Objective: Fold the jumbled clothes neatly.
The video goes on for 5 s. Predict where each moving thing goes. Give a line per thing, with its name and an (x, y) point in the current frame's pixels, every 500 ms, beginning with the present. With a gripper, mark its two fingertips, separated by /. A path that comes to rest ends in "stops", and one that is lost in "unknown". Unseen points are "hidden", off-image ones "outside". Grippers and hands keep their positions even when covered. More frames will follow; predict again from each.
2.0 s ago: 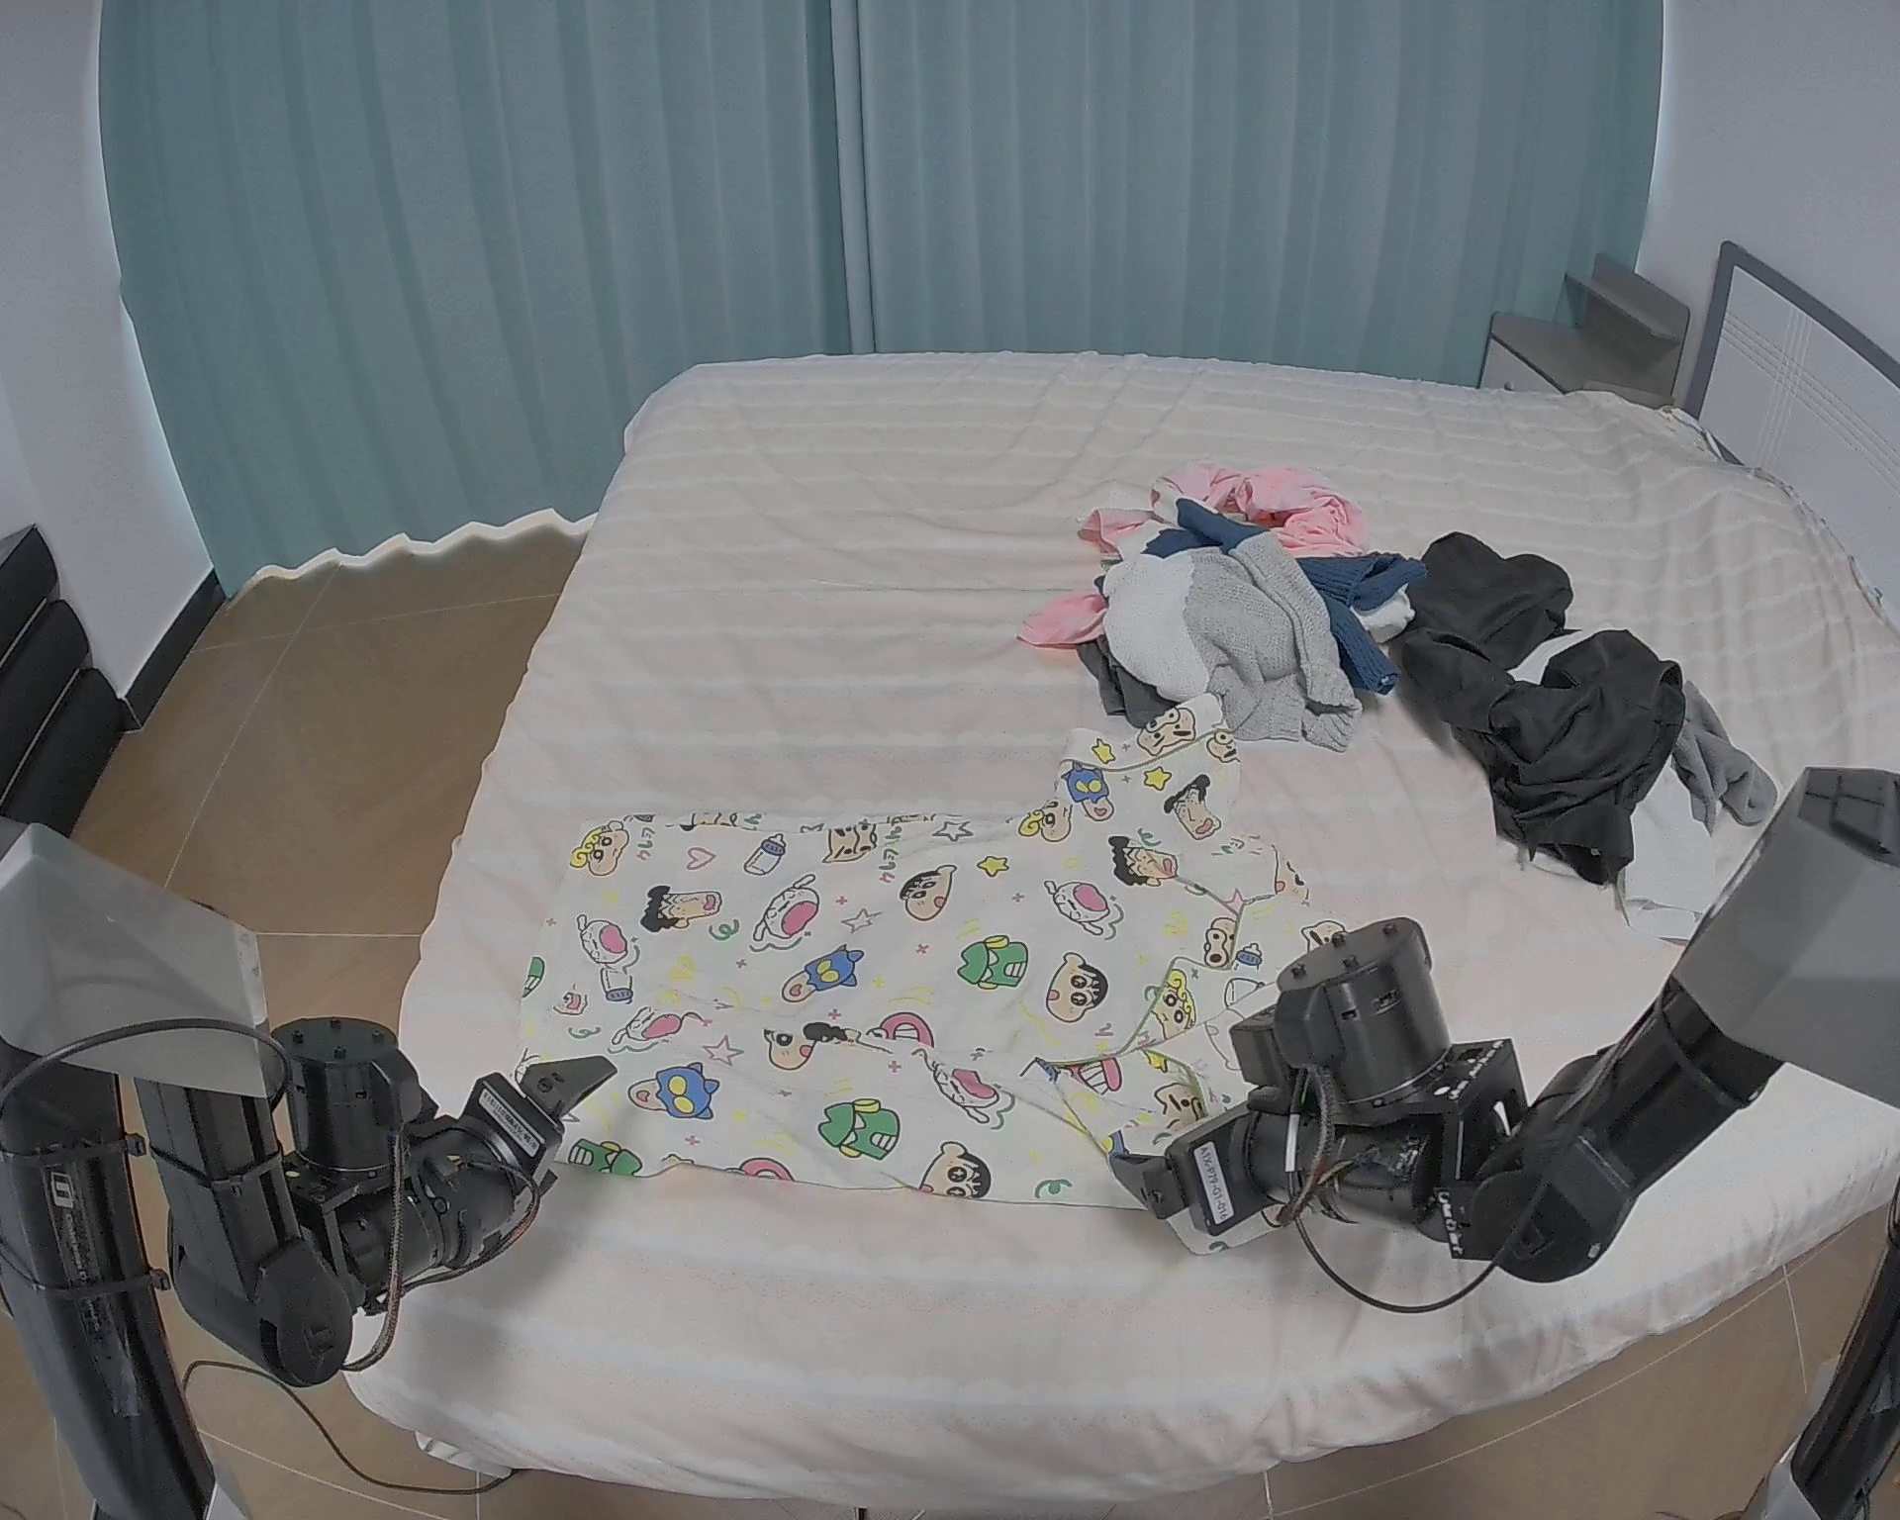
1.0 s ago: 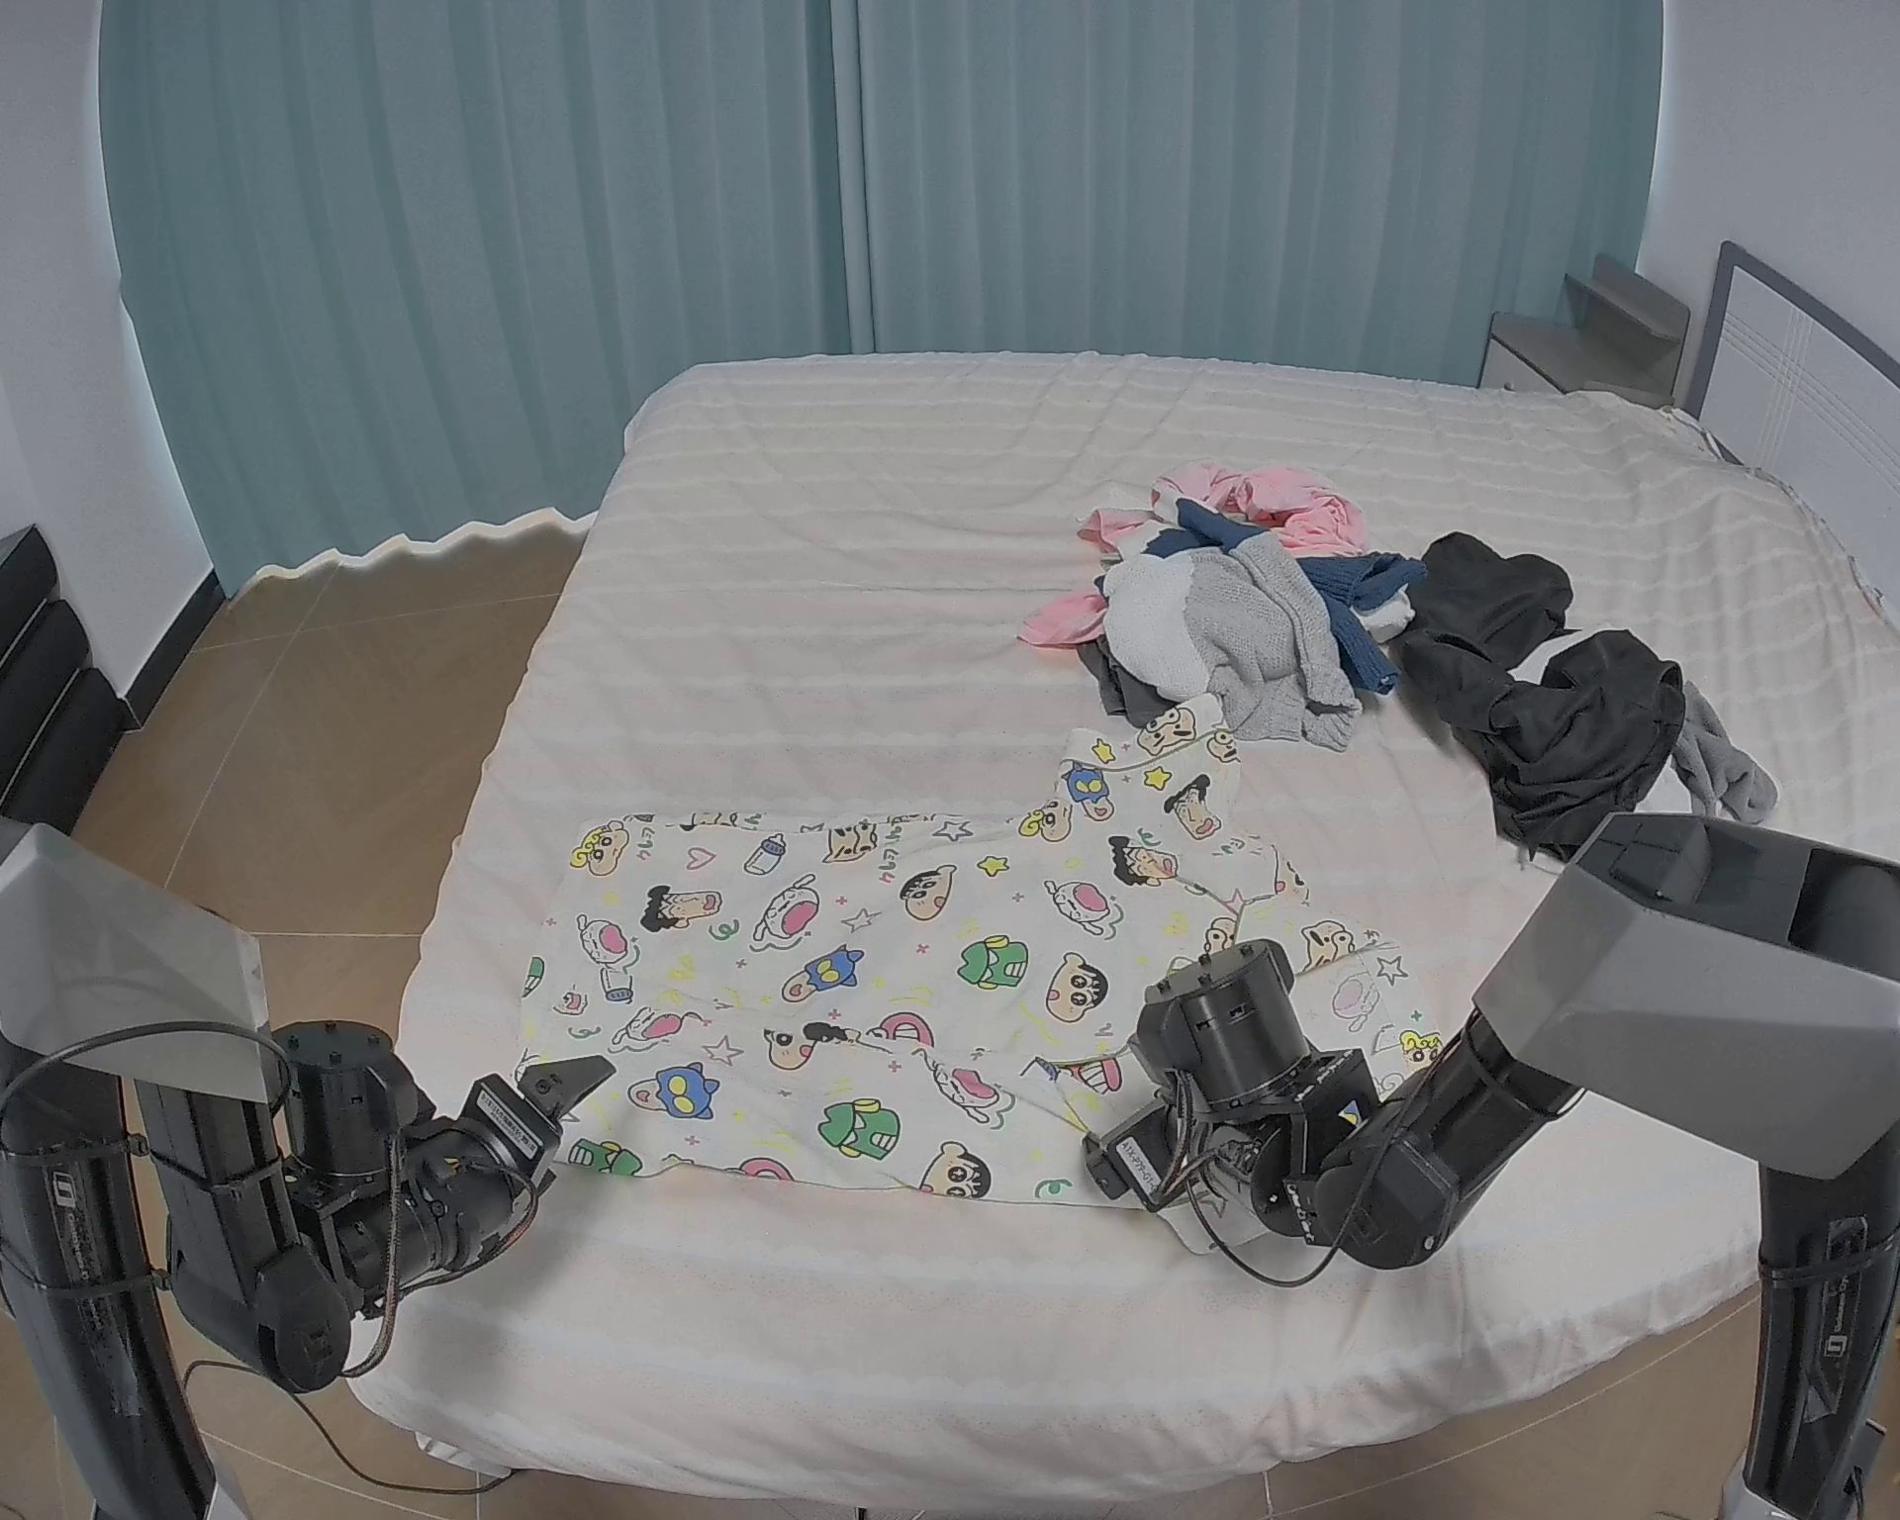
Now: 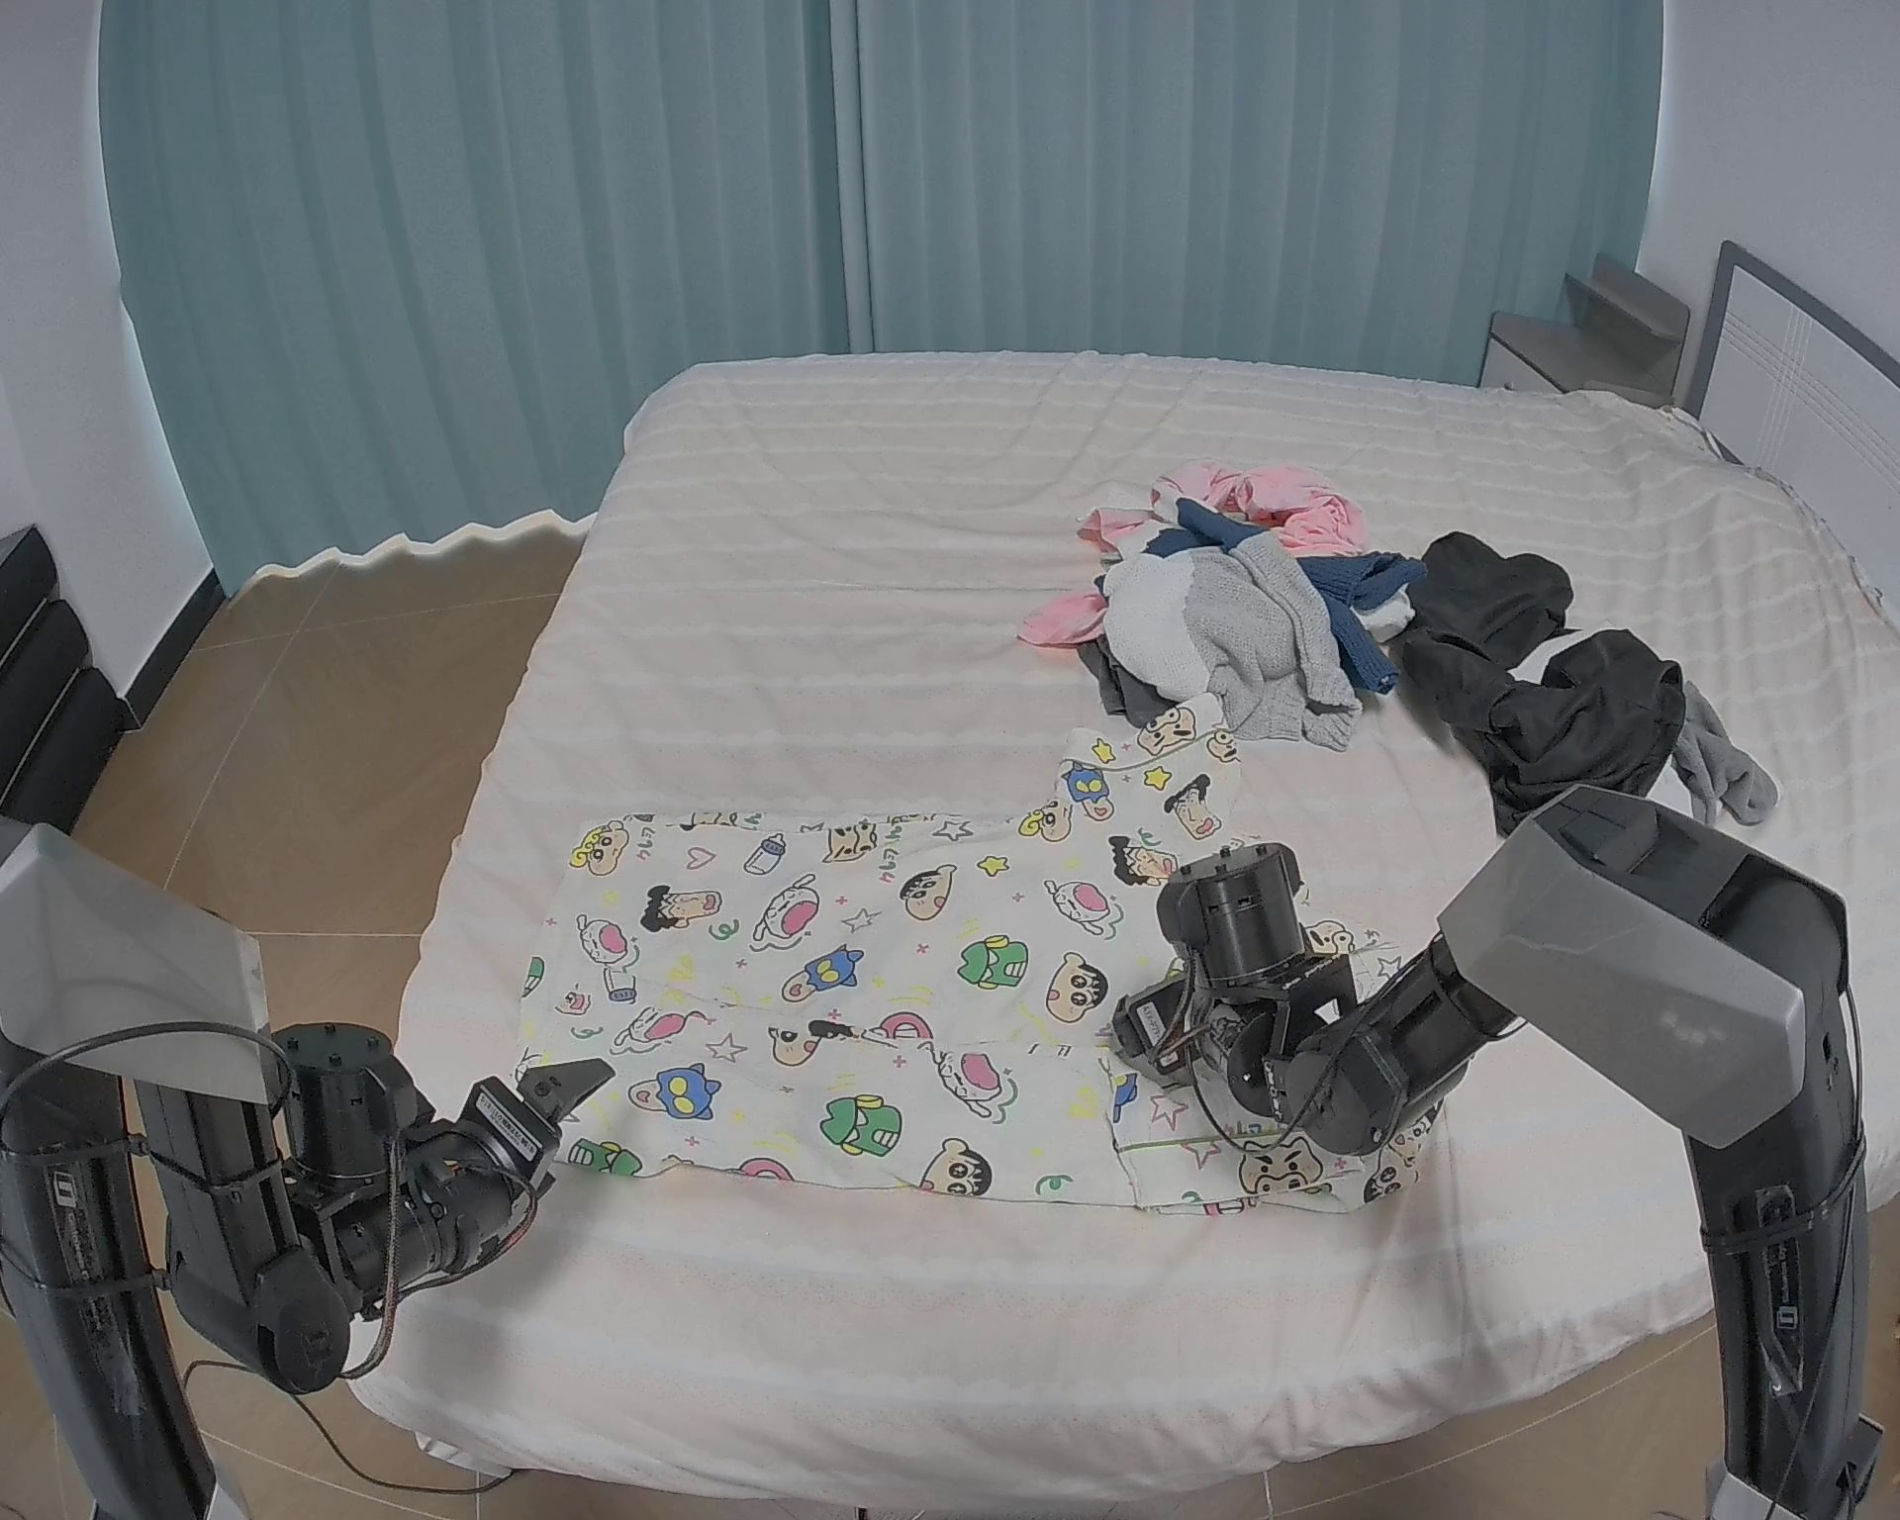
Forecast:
robot's left gripper: (546, 1170)/(599, 1069) (546, 1171)/(600, 1069) (546, 1172)/(600, 1071) (547, 1175)/(601, 1073) (548, 1174)/(602, 1072) (548, 1174)/(602, 1072) (547, 1173)/(602, 1072) (548, 1174)/(602, 1072) (546, 1188)/(605, 1089) (557, 1198)/(630, 1105) (567, 1158)/(639, 1065)
robot's right gripper: (1129, 984)/(1255, 923) (1164, 1027)/(1297, 971) (1198, 1076)/(1338, 1071) (1270, 1108)/(1376, 1168) (1275, 1085)/(1375, 1156) (1261, 1107)/(1339, 1165) (1306, 1162)/(1311, 1166) (1288, 1180)/(1293, 1183) (1264, 1155)/(1363, 1219) (1282, 1143)/(1387, 1219) (1297, 1170)/(1401, 1242)

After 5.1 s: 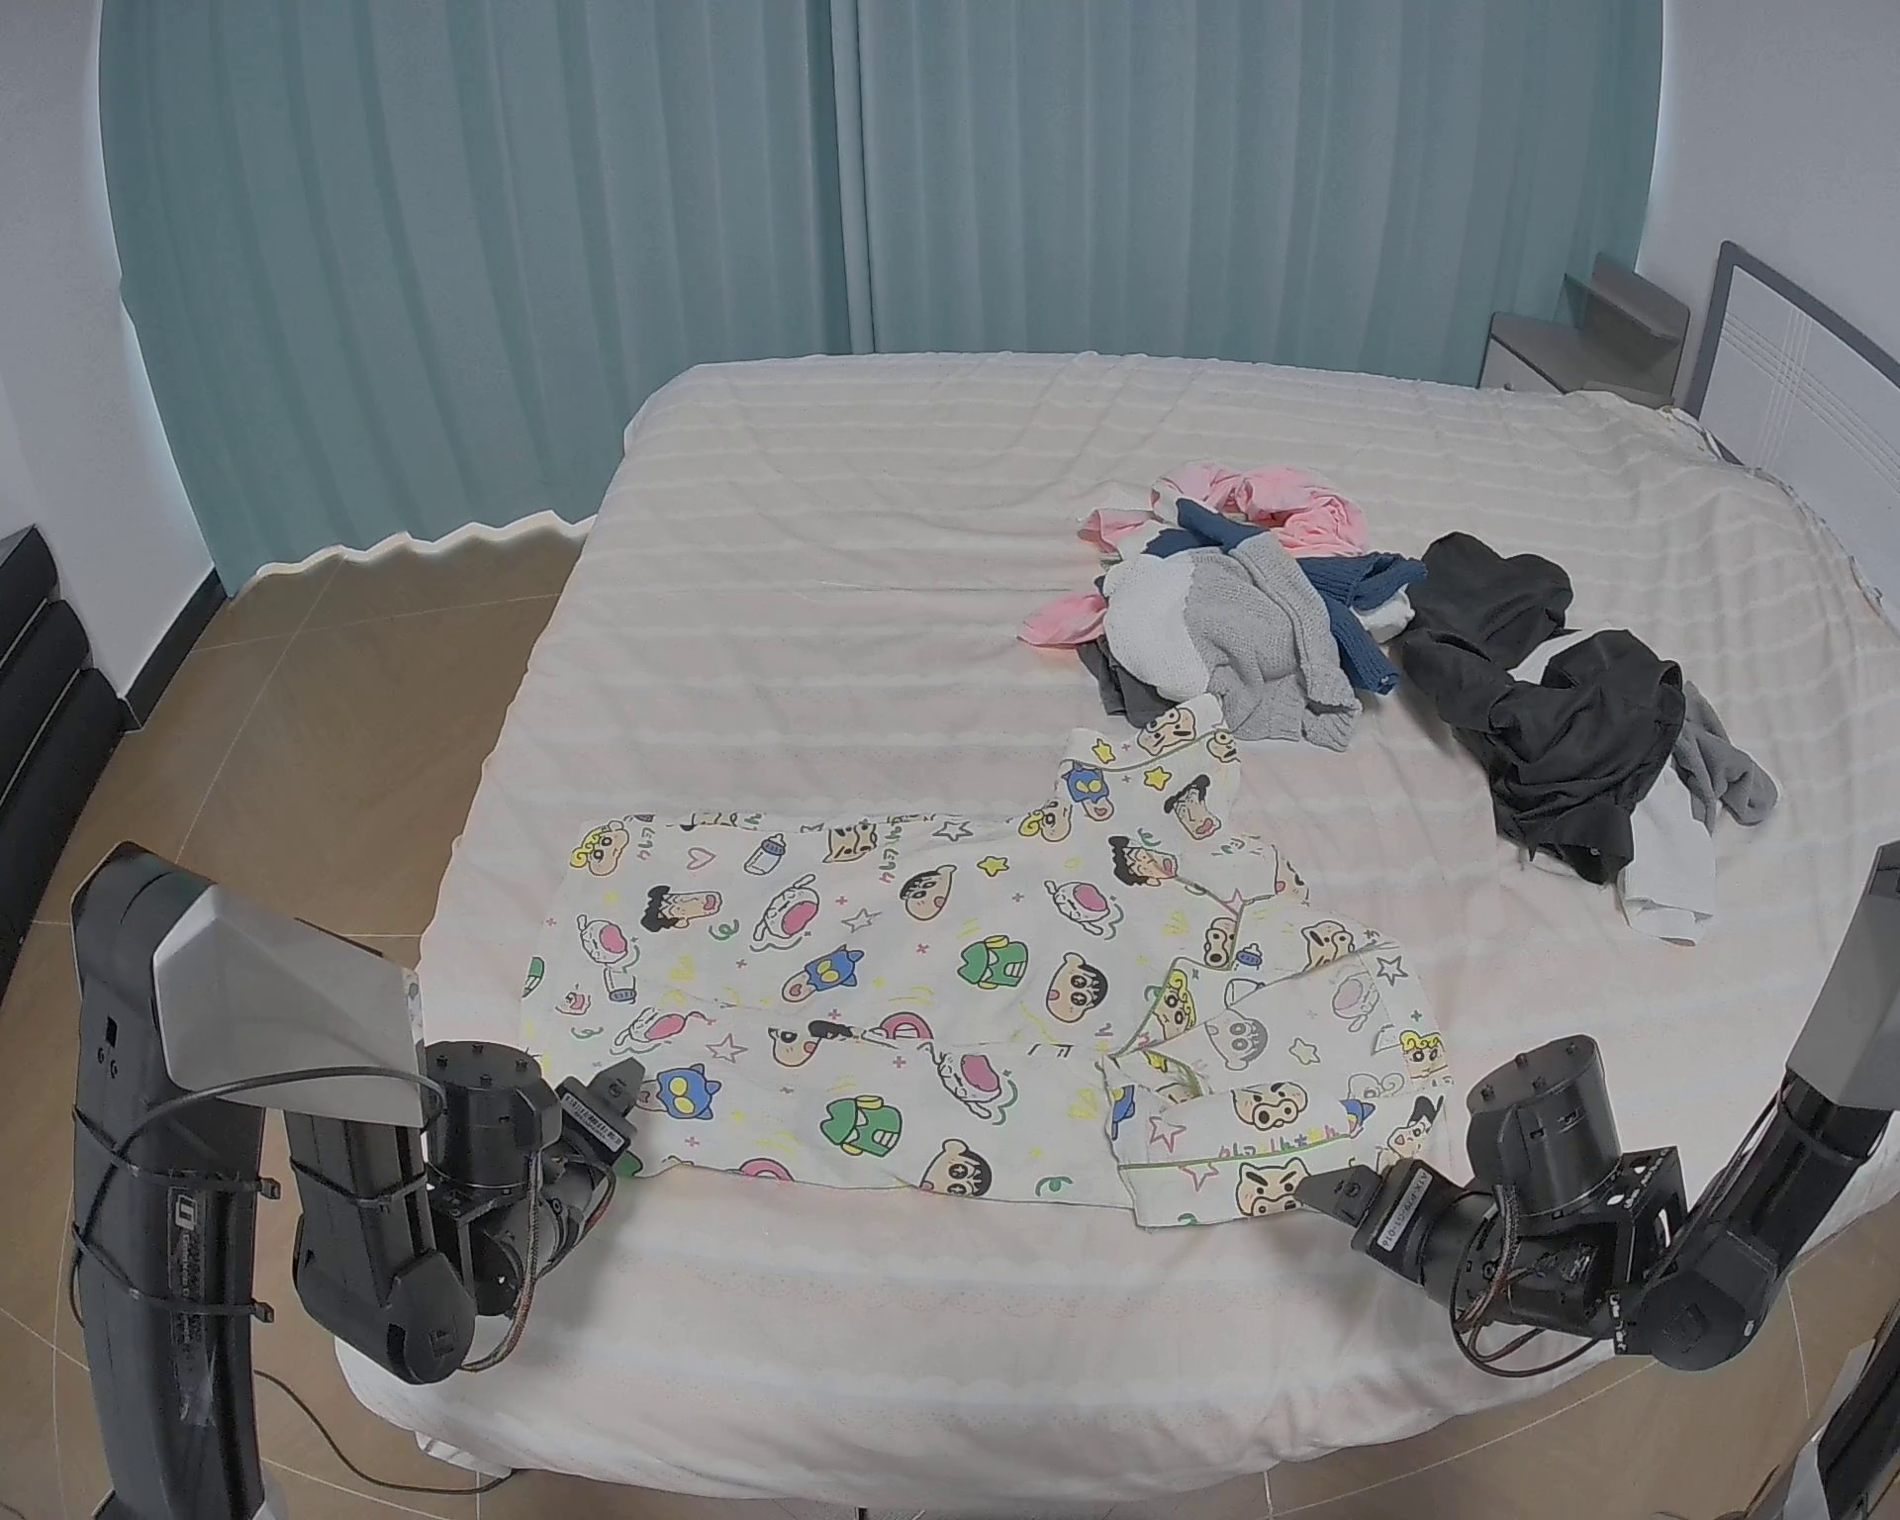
white cartoon-print pajama shirt: (977, 1004) (977, 1004) (970, 1004) (968, 1004) (968, 1004) (970, 1007) (967, 1034) (961, 1076) (957, 1107) (956, 1118) (956, 1125)
robot's left gripper: (564, 1151)/(630, 1064) (571, 1128)/(574, 1124) (548, 1130)/(550, 1126) (544, 1130)/(547, 1126) (545, 1130)/(548, 1126) (550, 1149)/(553, 1146) (535, 1163)/(539, 1160) (508, 1220)/(513, 1218) (500, 1279)/(505, 1276) (451, 1248)/(549, 1177) (367, 1084)/(456, 1000)
robot's right gripper: (1302, 1175)/(1407, 1247) (1327, 1189)/(1421, 1274) (1300, 1153)/(1392, 1230) (1286, 1127)/(1382, 1197) (1304, 1126)/(1347, 1155) (1326, 1132)/(1332, 1136) (1357, 1136)/(1363, 1140) (1381, 1190)/(1388, 1194) (1377, 1245)/(1384, 1248) (1331, 1210)/(1436, 1257) (1404, 1131)/(1501, 1187)

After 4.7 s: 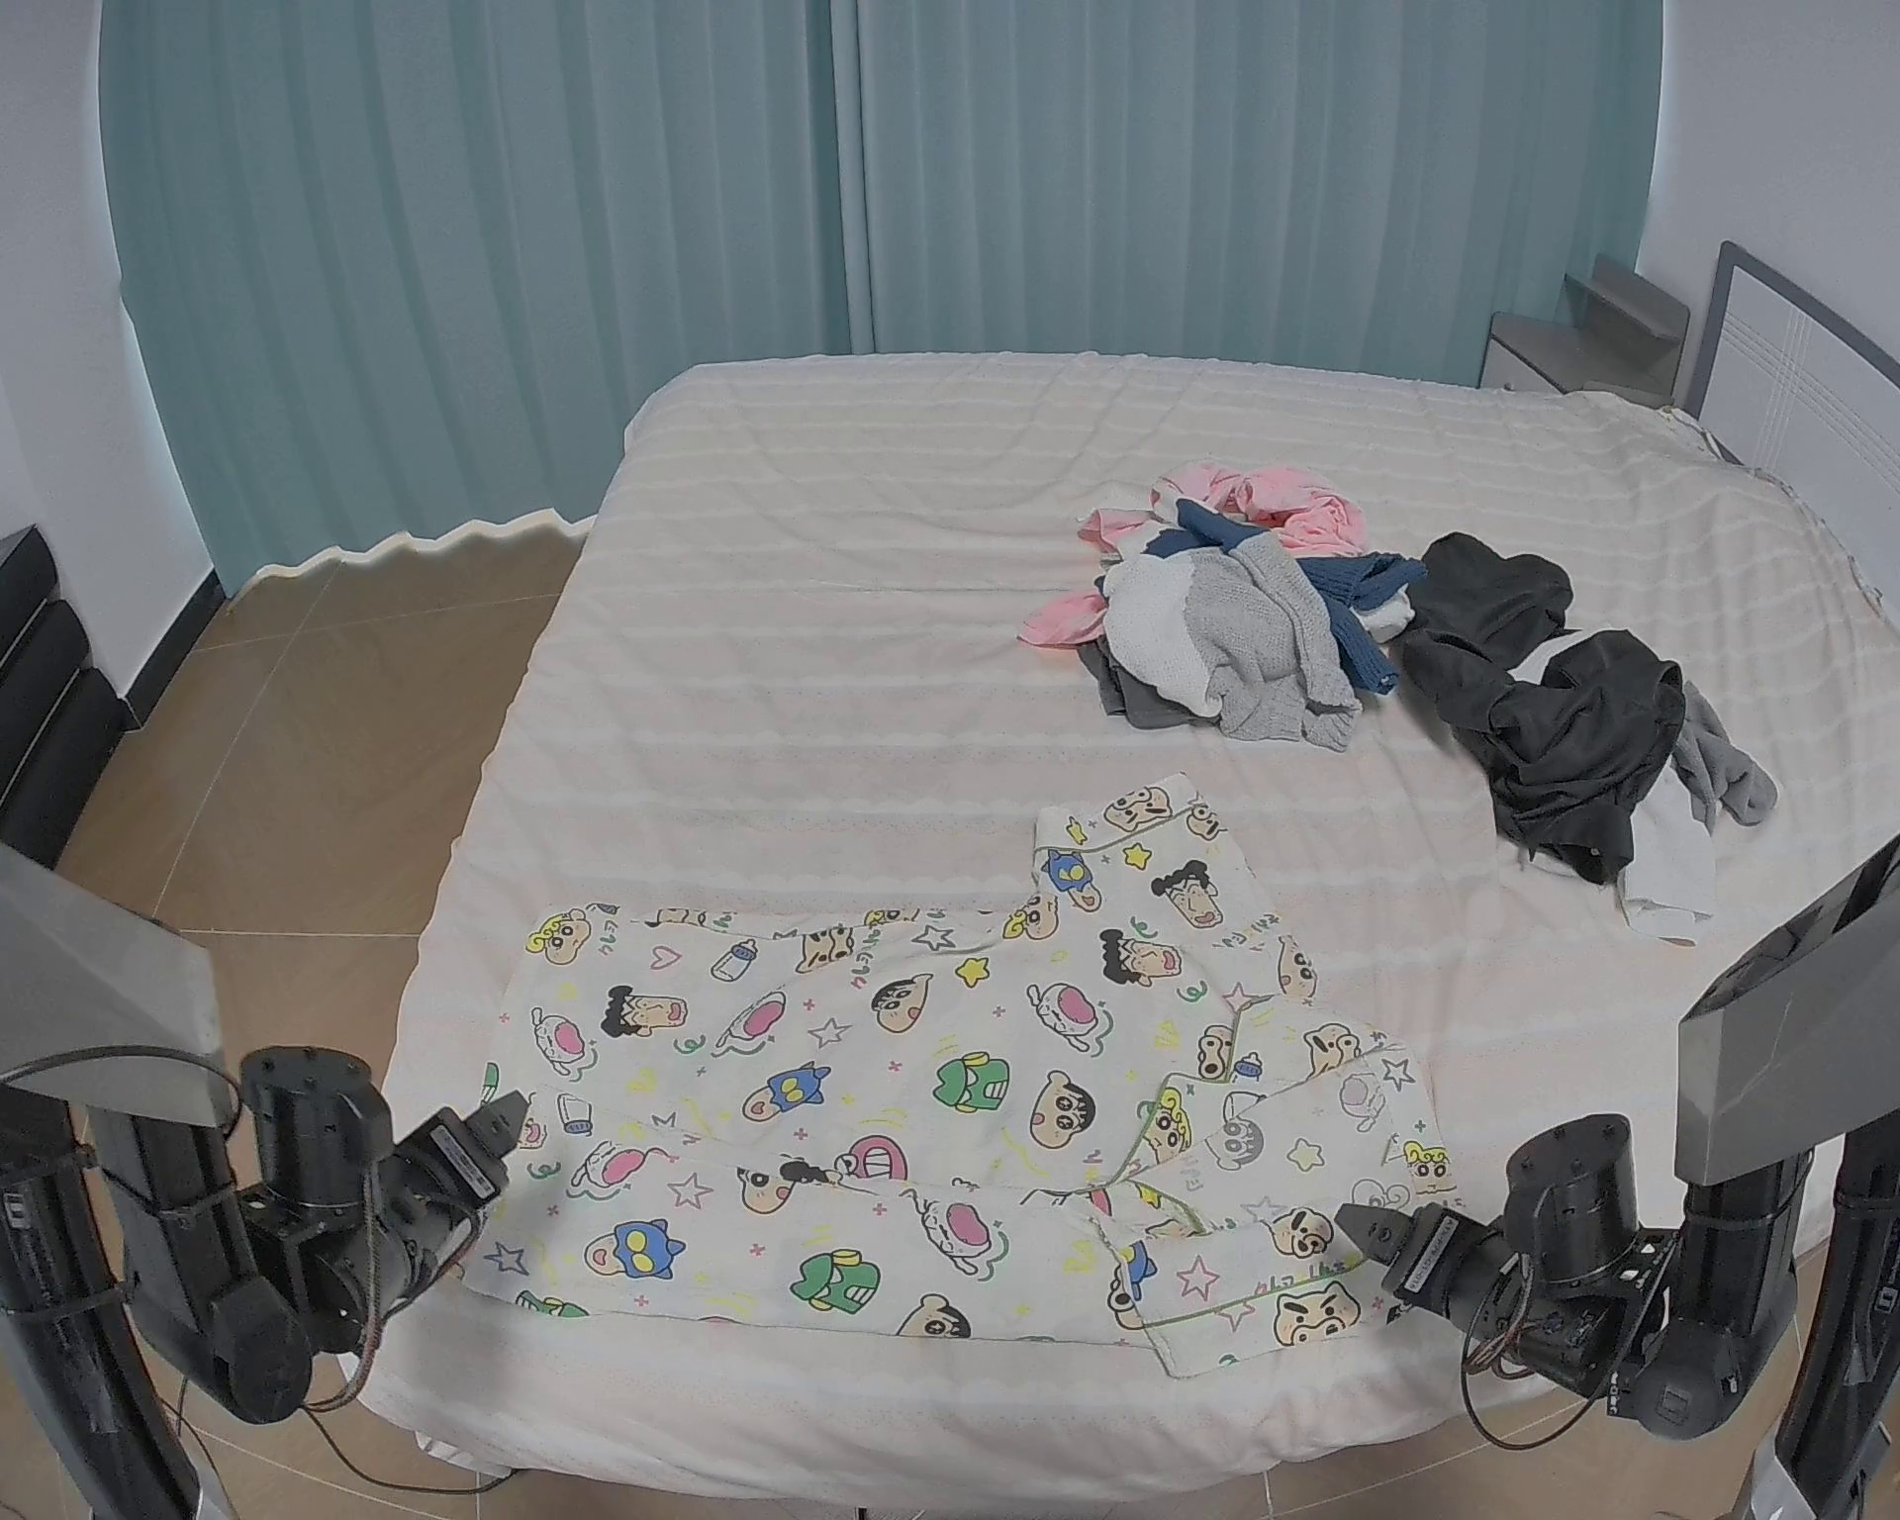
white cartoon-print pajama shirt: (956, 1119) (956, 1129) (958, 1219) (961, 1286) stops
robot's left gripper: (416, 1179)/(511, 1104) (362, 1052)/(448, 965) (369, 1032)/(458, 948) (382, 1046)/(496, 1020) (459, 1061)/(547, 1015) (482, 1079)/(567, 1038) (512, 1088)/(573, 1057) (518, 1067)/(521, 1065) (504, 1064)/(508, 1062) (506, 1059)/(510, 1058) (496, 1043)/(500, 1041)
robot's right gripper: (1348, 1201)/(1451, 1250) (1413, 1115)/(1509, 1170) (1397, 1078)/(1498, 1127) (1379, 1067)/(1481, 1114) (1354, 1066)/(1457, 1112) (1338, 1050)/(1443, 1094) (1313, 1034)/(1420, 1079) (1232, 973)/(1342, 1008) (1178, 967)/(1282, 985) (1203, 968)/(1241, 974) (1234, 968)/(1237, 968)

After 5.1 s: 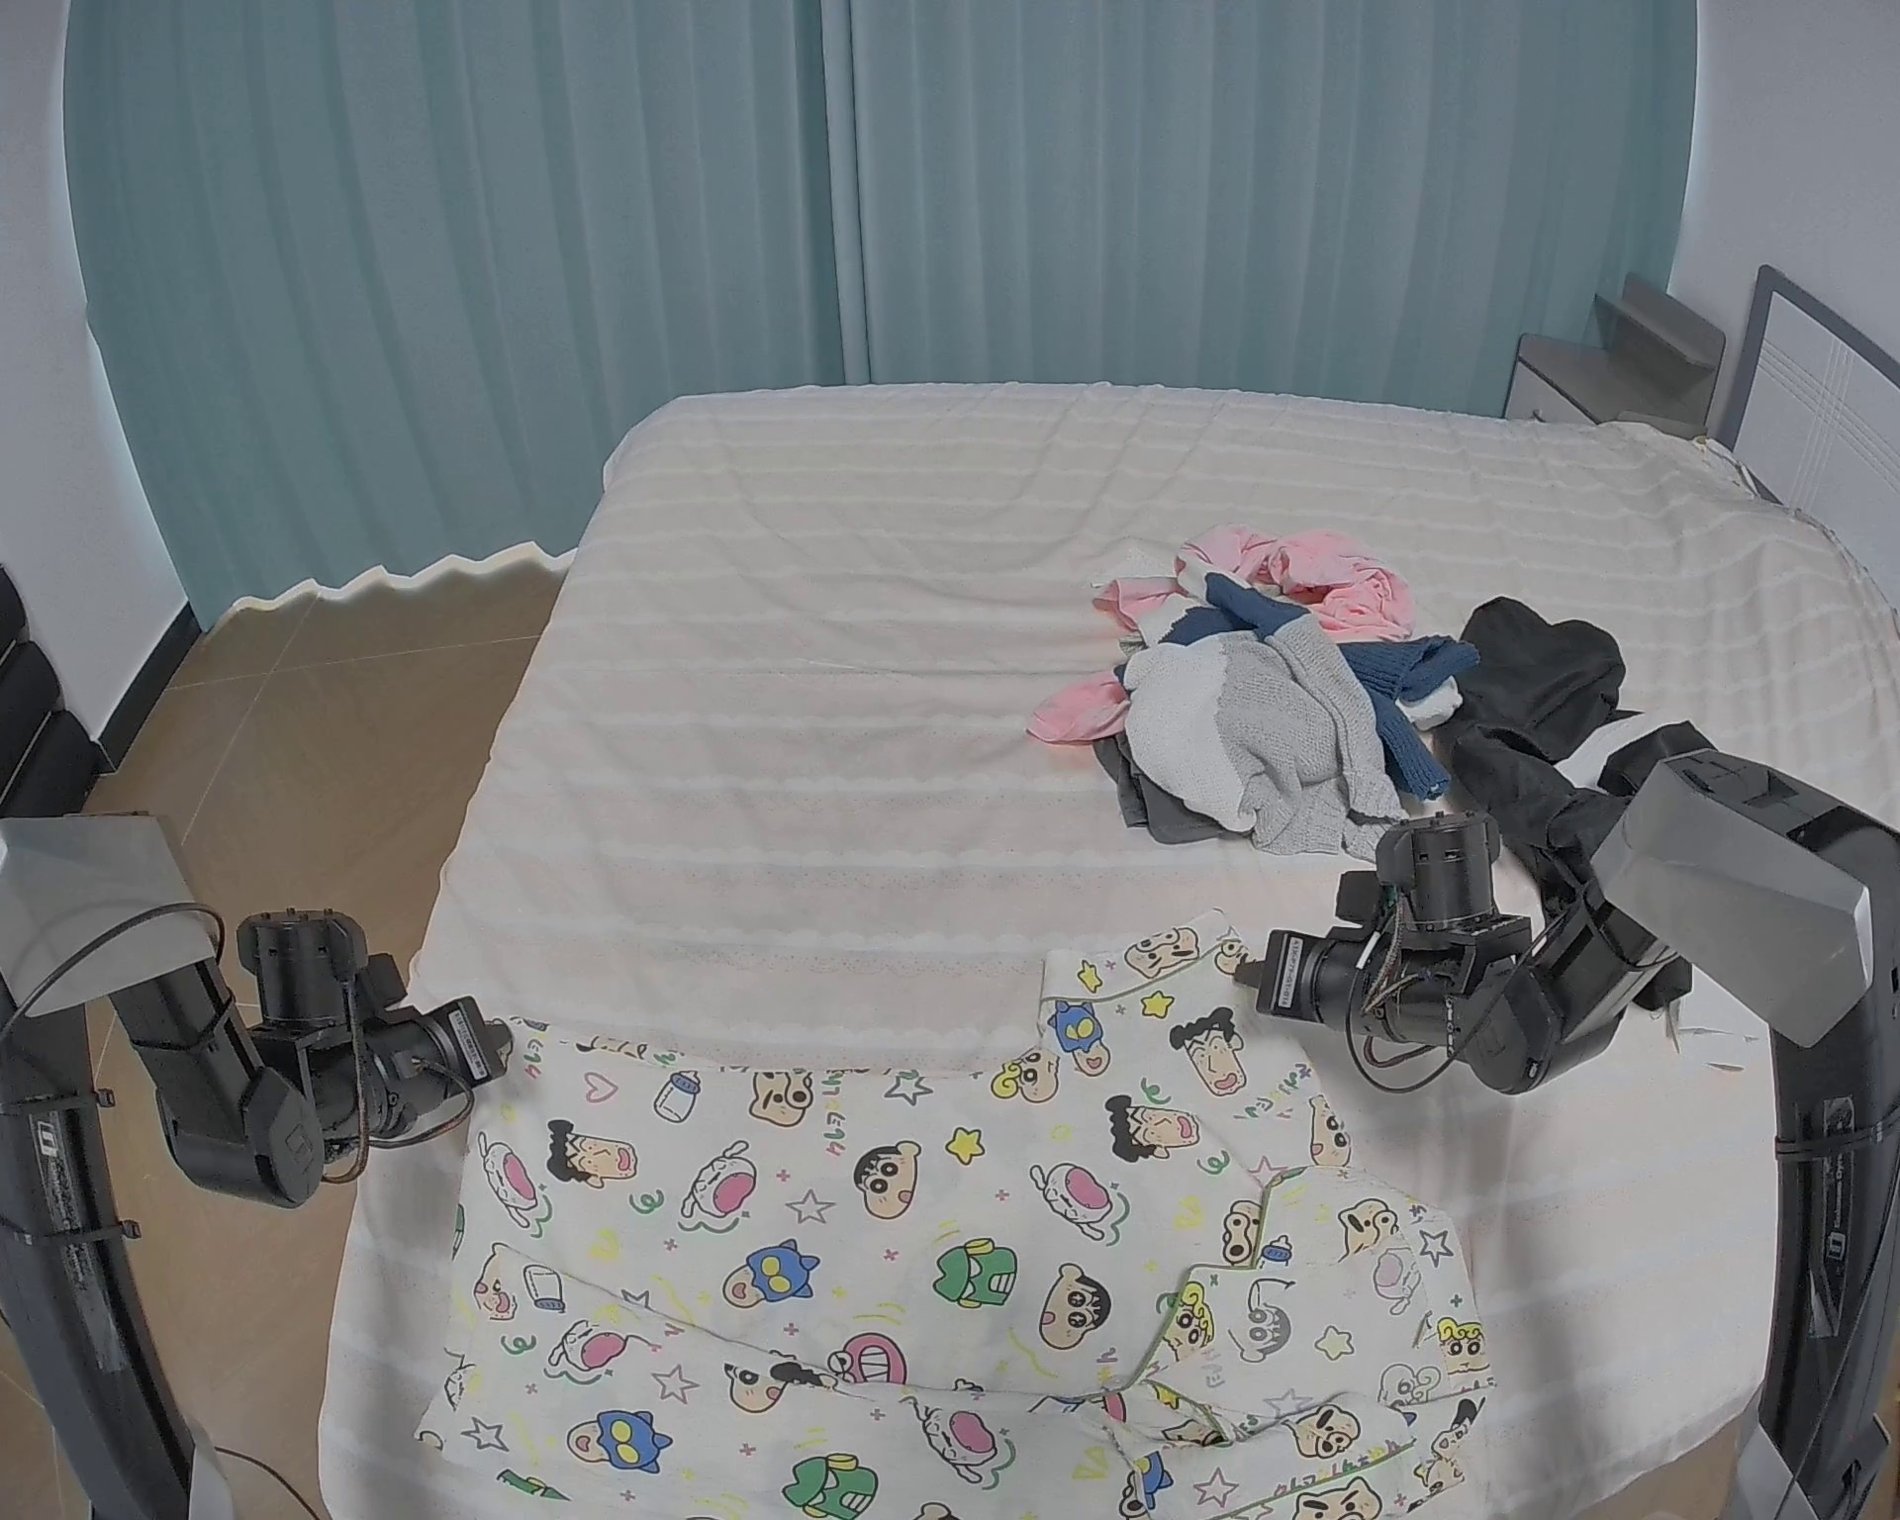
white cartoon-print pajama shirt: (956, 1289) (956, 1289) (956, 1289) (956, 1289) (954, 1281) (953, 1289) (955, 1322) (959, 1369) stops
robot's left gripper: (492, 1029)/(496, 1027) (479, 1022)/(483, 1021) (480, 1024)/(484, 1024) (481, 1026)/(485, 1025) (473, 1001)/(478, 1000) (462, 1017)/(466, 1016) (461, 1082)/(465, 1082) (453, 1161)/(458, 1162) (462, 1226)/(468, 1228) (475, 1270)/(479, 1272) (411, 1245)/(520, 1276)
robot's right gripper: (1237, 959)/(1241, 959) (1264, 968)/(1268, 969) (1219, 979)/(1275, 988) (1159, 1004)/(1251, 1014) (1224, 986)/(1228, 986) (1252, 1015)/(1256, 1015) (1301, 1098)/(1306, 1097) (1337, 1218)/(1340, 1215) (1336, 1321)/(1339, 1318) (1339, 1335)/(1343, 1333) (1329, 1336)/(1415, 1290)

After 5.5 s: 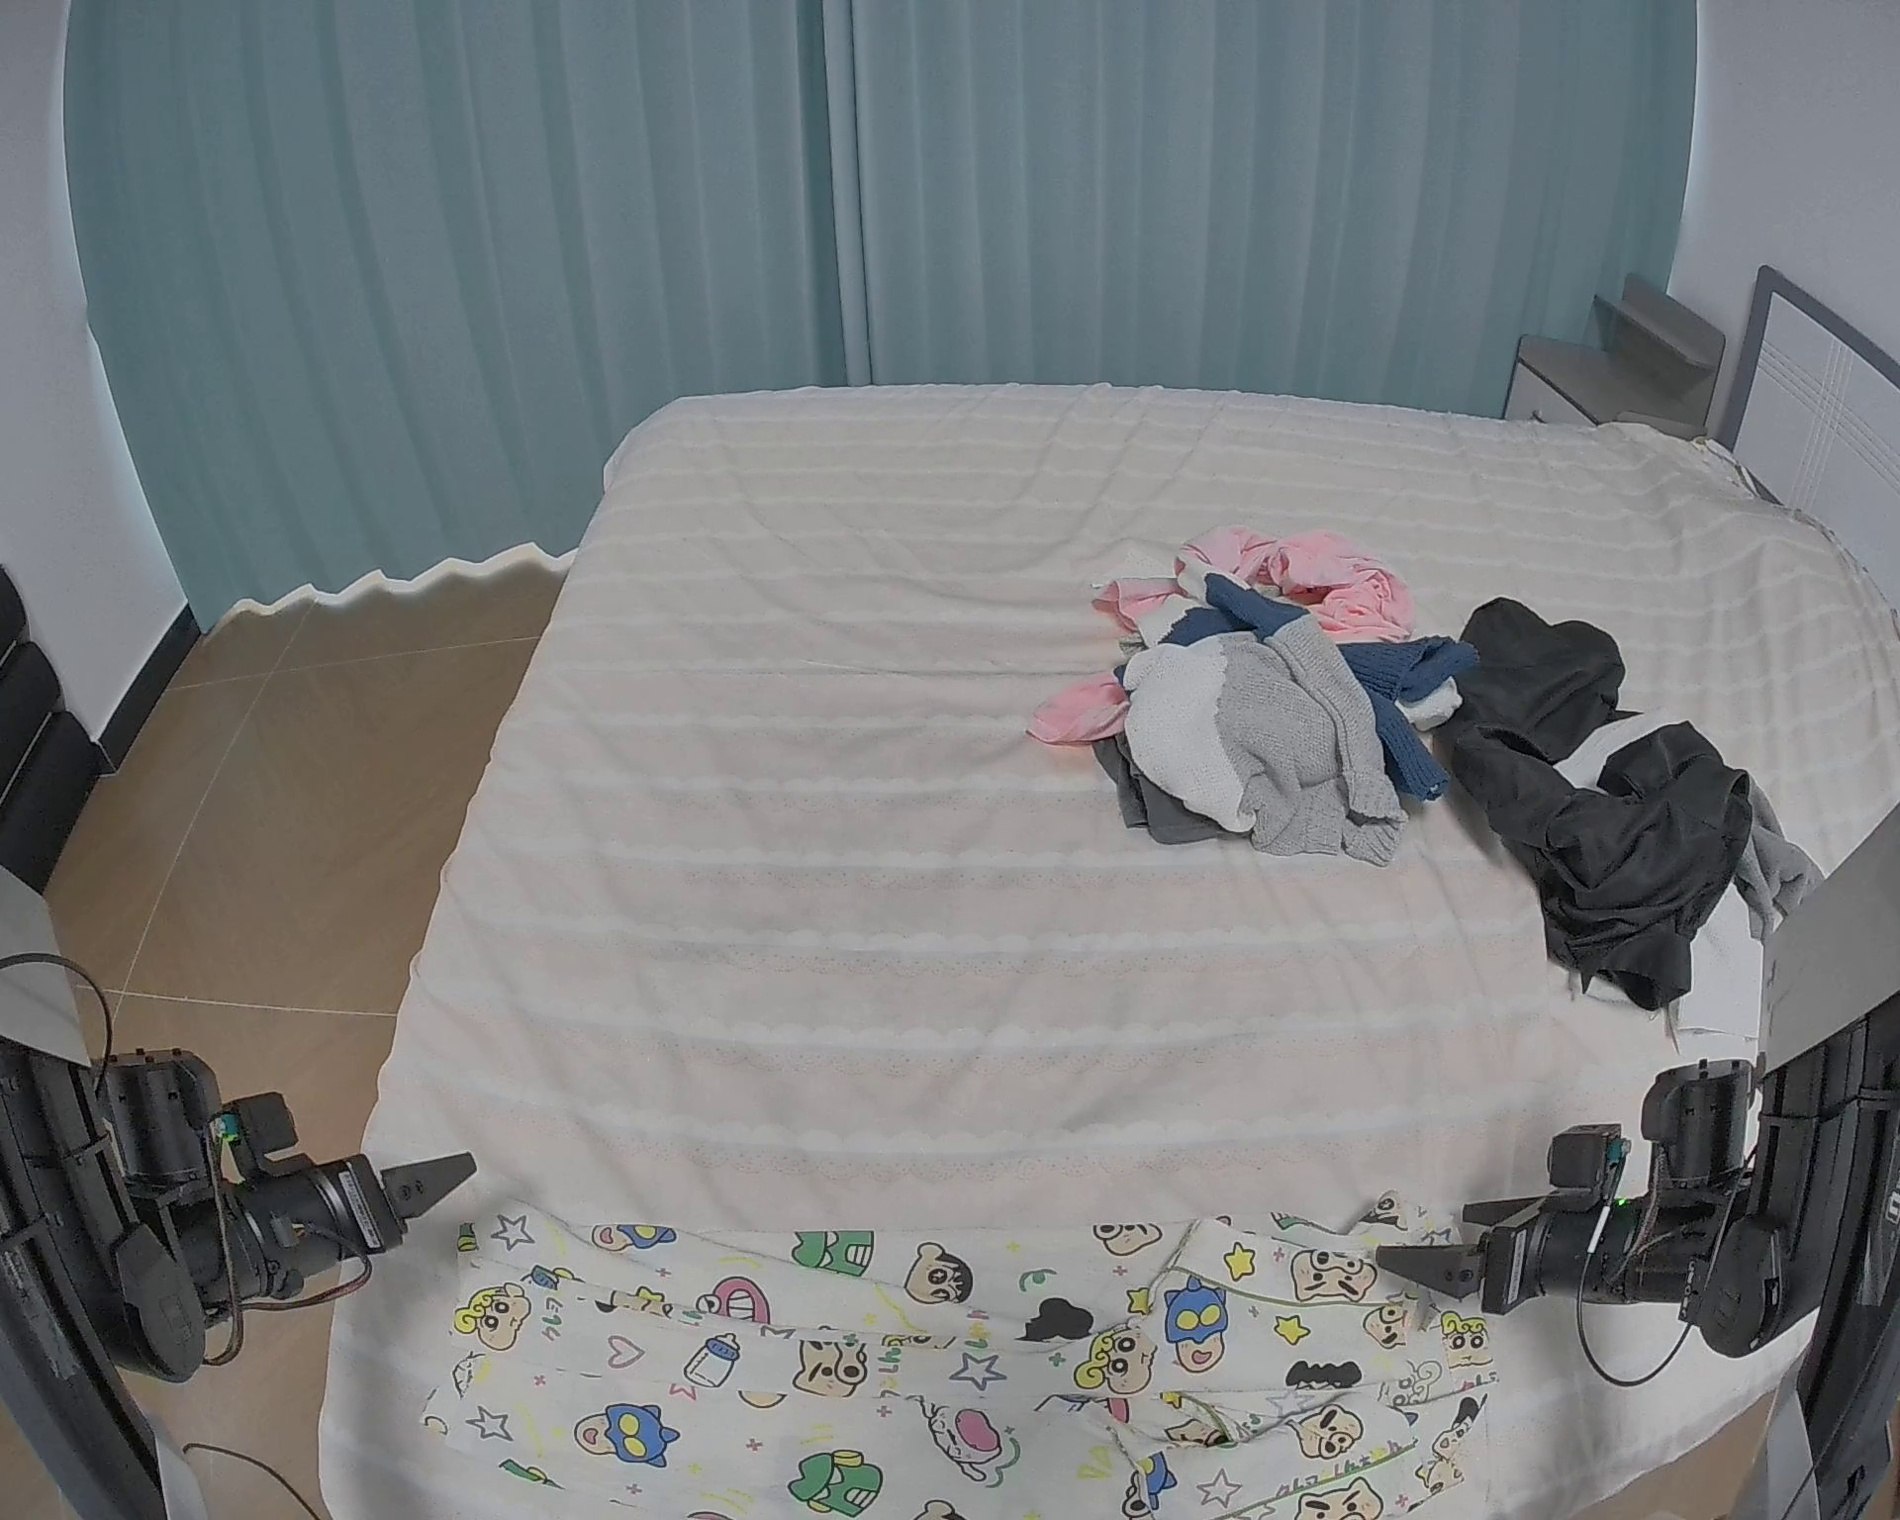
white cartoon-print pajama shirt: (962, 1384) (962, 1384) (962, 1384) (964, 1381) (966, 1378) (968, 1375) (968, 1361) (968, 1347) (967, 1322) (962, 1264) (962, 1263)
robot's left gripper: (372, 1183)/(461, 1162) (372, 1154)/(433, 1090) (391, 1177)/(449, 1110) (394, 1181)/(452, 1114) (394, 1181)/(452, 1114) (394, 1180)/(452, 1113) (387, 1172)/(447, 1106) (397, 1151)/(461, 1090) (378, 1144)/(456, 1093) (368, 1176)/(475, 1172) (394, 1181)/(501, 1187)
robot's right gripper: (1382, 1246)/(1467, 1206) (1346, 1235)/(1432, 1158) (1317, 1306)/(1401, 1201) (1327, 1301)/(1384, 1229) (1352, 1251)/(1355, 1246) (1335, 1170)/(1339, 1165) (1286, 1229)/(1379, 1135) (1287, 1188)/(1405, 1167) (1315, 1169)/(1430, 1172) stops

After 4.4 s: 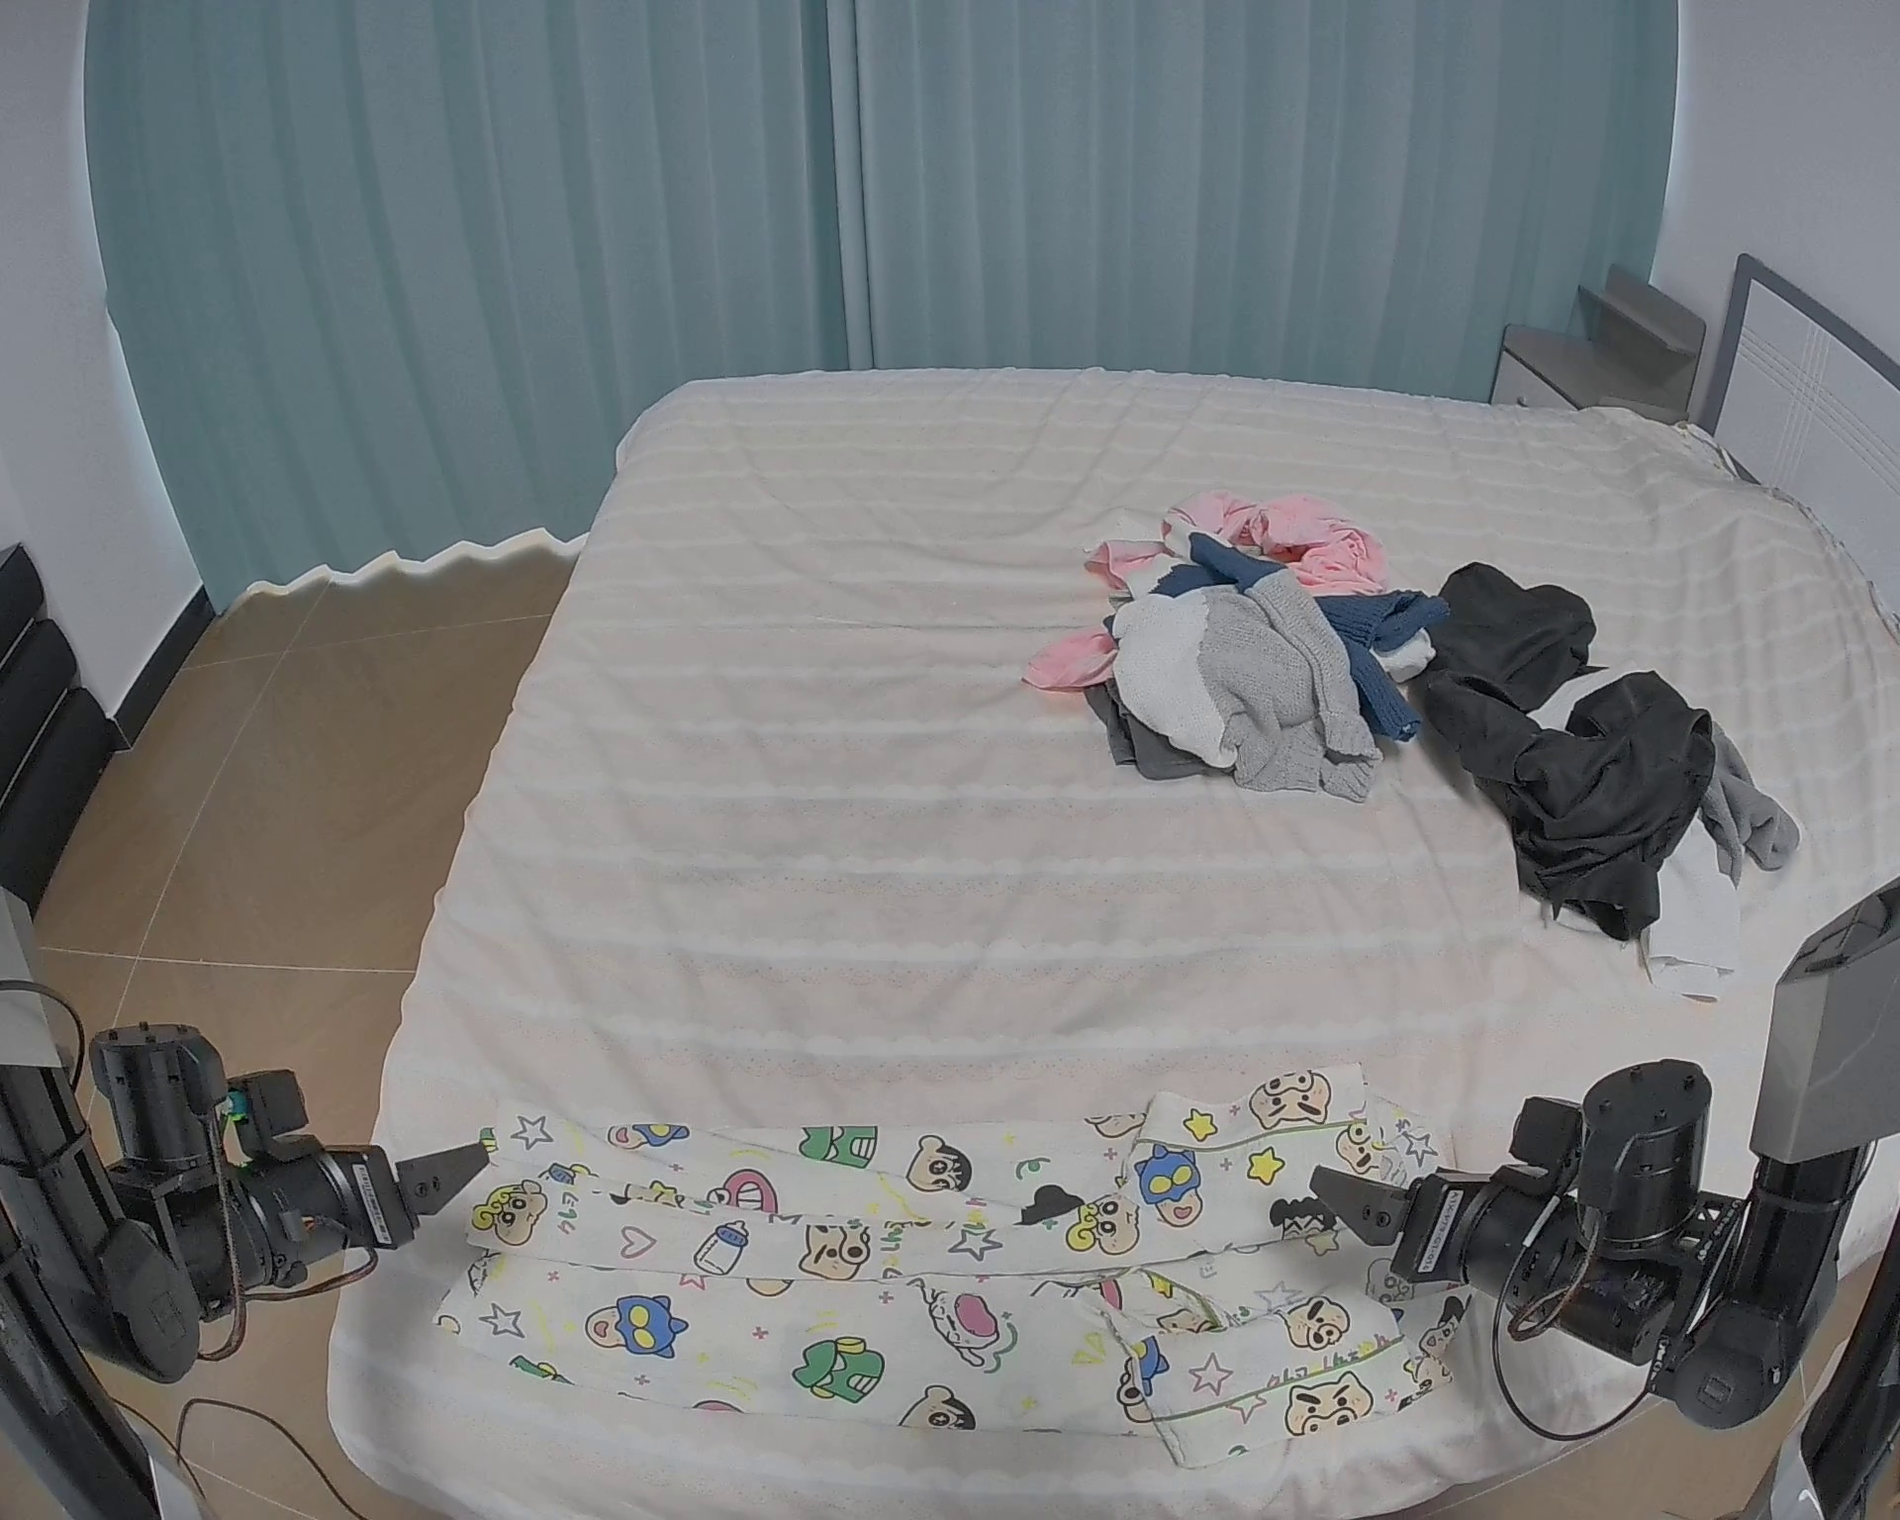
white cartoon-print pajama shirt: (962, 1265) (962, 1263) (962, 1262) (962, 1262) (962, 1262) (940, 1256) (897, 1250) (788, 1251) (681, 1244) (665, 1241) (708, 1240)
robot's left gripper: (368, 1152)/(472, 1149) (389, 1201)/(497, 1199) (433, 1166)/(533, 1189) (480, 1200)/(576, 1220) (503, 1214)/(572, 1229) (521, 1216)/(527, 1217) (429, 1182)/(434, 1183) (300, 1176)/(305, 1176) (178, 1113)/(181, 1111) (219, 1097)/(222, 1095) (379, 1091)/(385, 1092)

